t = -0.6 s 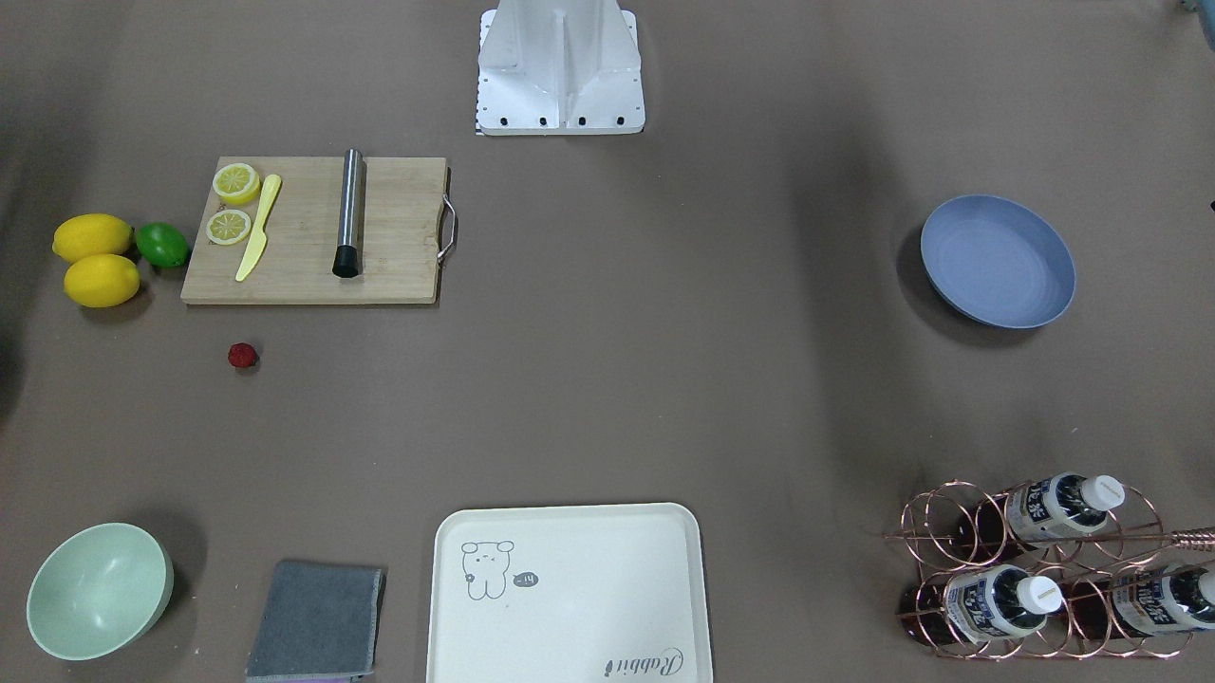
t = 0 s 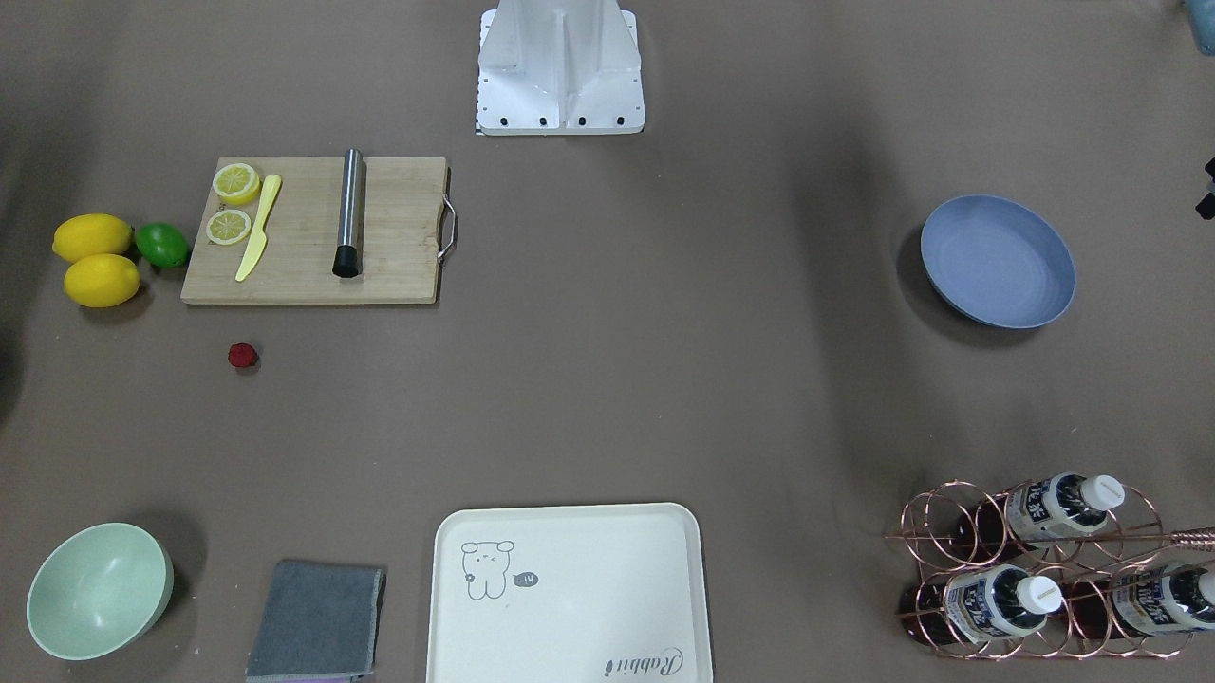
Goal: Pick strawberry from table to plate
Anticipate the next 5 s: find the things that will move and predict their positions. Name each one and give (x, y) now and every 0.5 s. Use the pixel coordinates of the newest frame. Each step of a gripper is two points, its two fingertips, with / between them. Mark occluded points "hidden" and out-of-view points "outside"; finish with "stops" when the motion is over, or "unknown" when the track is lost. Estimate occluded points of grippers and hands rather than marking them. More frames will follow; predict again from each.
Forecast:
blue plate: (999, 262) (999, 262) (999, 262) (999, 262) (999, 262) (999, 262) (995, 261) (970, 255) (831, 262) (692, 270) (552, 277)
robot's left gripper: outside/(1203, 216) outside/(1184, 212) outside/(1160, 215) (1194, 254)/(1127, 245) (1156, 272)/(1098, 266) (1106, 276)/(1060, 270) (1072, 279)/(1032, 271) (1038, 270)/(1029, 268) (996, 256)/(992, 255) (798, 265)/(795, 264) (629, 268)/(625, 268)
robot's right gripper: outside outside outside outside outside outside outside outside outside outside (69, 325)/outside

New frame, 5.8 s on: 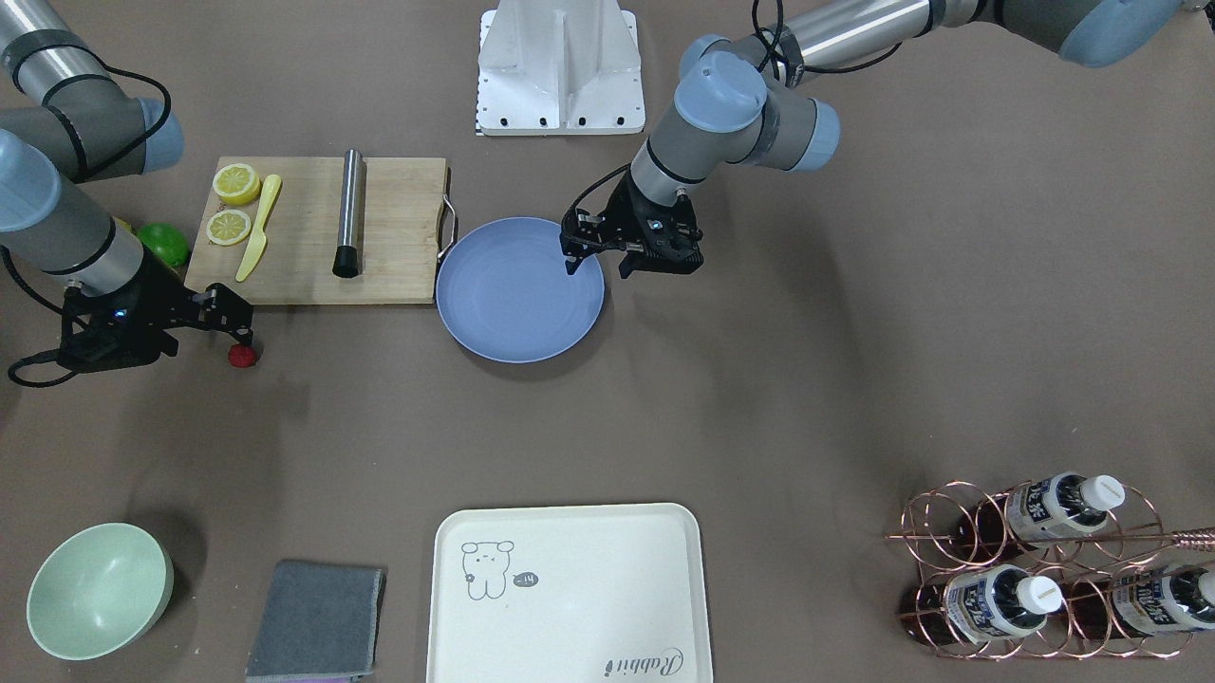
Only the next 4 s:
red strawberry: (241, 355) (255, 356) (270, 358) (323, 353) (403, 329) (482, 304) (521, 286) stops
robot's left gripper: (618, 275)/(573, 270) (634, 273)/(576, 267) (640, 275)/(582, 271) (736, 298)/(678, 294) (892, 319)/(831, 311) (942, 325)/(879, 318) (967, 330)/(903, 323) (1091, 327)/(1021, 315) outside/(1168, 271)
robot's right gripper: (246, 342)/(176, 352) (261, 351)/(195, 359) (260, 356)/(237, 359) (354, 354)/(331, 357) (504, 307)/(483, 310) (535, 292)/(514, 295) (531, 297)/(492, 302) (380, 326)/(312, 335) outside

